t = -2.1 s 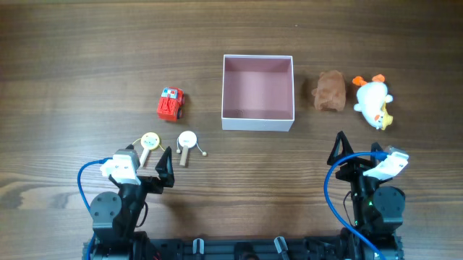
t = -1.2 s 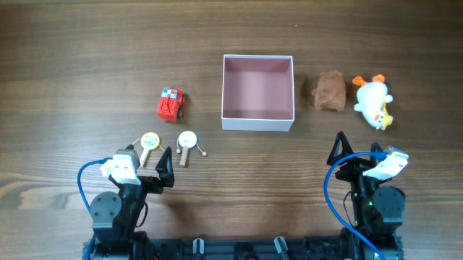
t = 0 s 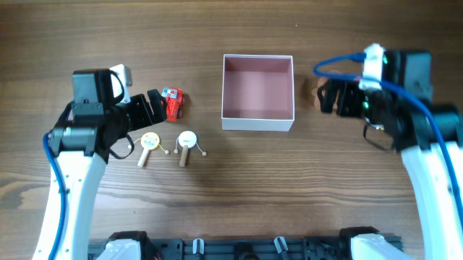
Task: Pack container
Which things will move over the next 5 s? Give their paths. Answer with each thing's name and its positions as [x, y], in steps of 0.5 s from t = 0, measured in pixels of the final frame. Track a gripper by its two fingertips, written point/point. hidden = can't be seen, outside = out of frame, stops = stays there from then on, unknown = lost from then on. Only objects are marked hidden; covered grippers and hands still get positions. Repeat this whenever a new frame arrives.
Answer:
brown plush animal: [330, 91] [329, 85] [327, 76] [326, 67] [294, 69] [246, 77] [242, 80] [246, 85] stops
white plush duck: [373, 101] [373, 101] [373, 101] [373, 101] [373, 101] [373, 101] [373, 101] [373, 101] hidden hidden [360, 92]
robot's right gripper: [321, 87]/[360, 91] [314, 84]/[348, 89] [318, 95]/[337, 99] [332, 69]/[337, 71] [267, 63]/[273, 63] [235, 85]/[251, 86] [224, 79]/[253, 77] [233, 67]/[261, 65] [354, 65]/[390, 79] [354, 101]/[387, 113] [364, 104]/[371, 106]

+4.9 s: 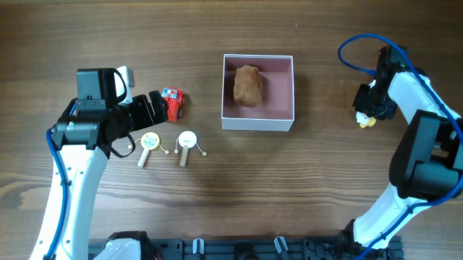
white plush duck: [371, 100] [328, 68] [278, 79] [273, 88] stops
red toy truck: [171, 104] [171, 104] [171, 104] [171, 104] [171, 104] [171, 104] [171, 104] [171, 104] [171, 104] [170, 109] [215, 66]
robot's left gripper: [133, 115]/[167, 105] [133, 115]/[166, 105] [133, 115]/[166, 105] [133, 115]/[167, 105] [133, 115]/[167, 105] [134, 105]/[167, 94] [152, 98]/[181, 99] [154, 102]/[182, 106] [160, 107]/[181, 111] [163, 112]/[181, 115] [204, 73]/[223, 83]
robot's right gripper: [361, 110]/[371, 113] [324, 73]/[333, 75] [266, 90]/[274, 90] [254, 87]/[285, 84] [338, 46]/[378, 55] [359, 82]/[390, 101] [357, 86]/[387, 104] stops

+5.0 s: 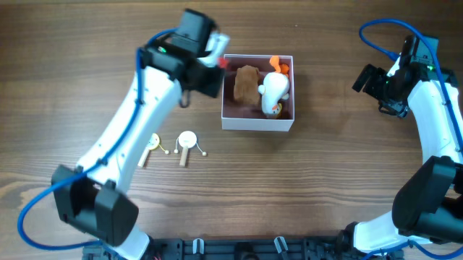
red toy truck: [215, 66] [260, 100] [264, 109] stops
yellow rattle drum: [148, 147] [148, 147] [148, 147] hidden [148, 147] [148, 147] [150, 146] [156, 140] [236, 56] [245, 86] [241, 109]
robot's left gripper: [204, 73]/[223, 83] [263, 90]/[271, 109] [265, 85]/[273, 120] [234, 92]/[255, 123] [130, 137]/[164, 130] [137, 158]/[160, 155] [148, 161]/[154, 162] [156, 153]/[157, 152] [231, 75]/[232, 75] [236, 95]/[245, 99] [228, 101]/[240, 105]

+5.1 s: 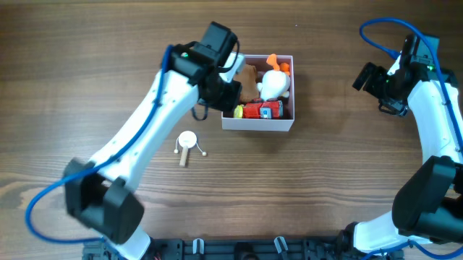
white rattle drum: [187, 146] [187, 146] [187, 146] [187, 140] [205, 110] [241, 78] [236, 94] [234, 100] stops
robot's left gripper: [222, 100]/[236, 105] [181, 133]/[198, 135] [181, 161]/[192, 161] [188, 159]/[190, 159] [209, 103]/[211, 103] [233, 96]/[239, 99] [245, 74]/[260, 81] [272, 46]/[273, 46] [279, 64]/[280, 64] [274, 74]/[278, 74] [267, 74]/[272, 72]

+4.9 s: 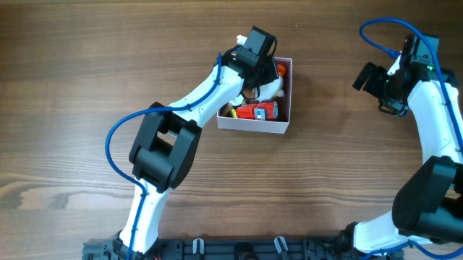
robot's left gripper: [268, 74]/[272, 73] [267, 73]/[275, 65] [272, 73]/[283, 64] [262, 64]/[269, 63] [261, 62]/[263, 62] [268, 58]/[270, 58] [267, 74]/[270, 75] [251, 45]/[277, 53] [130, 43]/[182, 41] [110, 70]/[161, 65] [110, 70]/[161, 65]
robot's right gripper: [357, 83]/[387, 101] [357, 83]/[387, 101] [357, 83]/[387, 101] [357, 83]/[387, 101] [357, 83]/[387, 101] [357, 83]/[387, 101] [357, 83]/[387, 101] [357, 83]/[387, 101] [357, 83]/[387, 101] [357, 81]/[388, 100] [353, 61]/[394, 73]

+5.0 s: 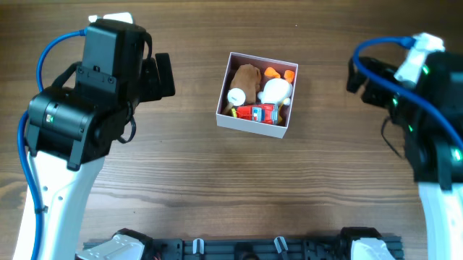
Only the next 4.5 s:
robot's left gripper: [110, 70]/[161, 65] [110, 70]/[161, 65] [110, 70]/[161, 65] [110, 70]/[161, 65] [110, 70]/[161, 66] [71, 93]/[118, 83] [111, 142]/[152, 142] [131, 147]/[168, 152] stops
robot's right gripper: [353, 61]/[394, 73] [345, 112]/[387, 117] [329, 147]/[364, 152] stops

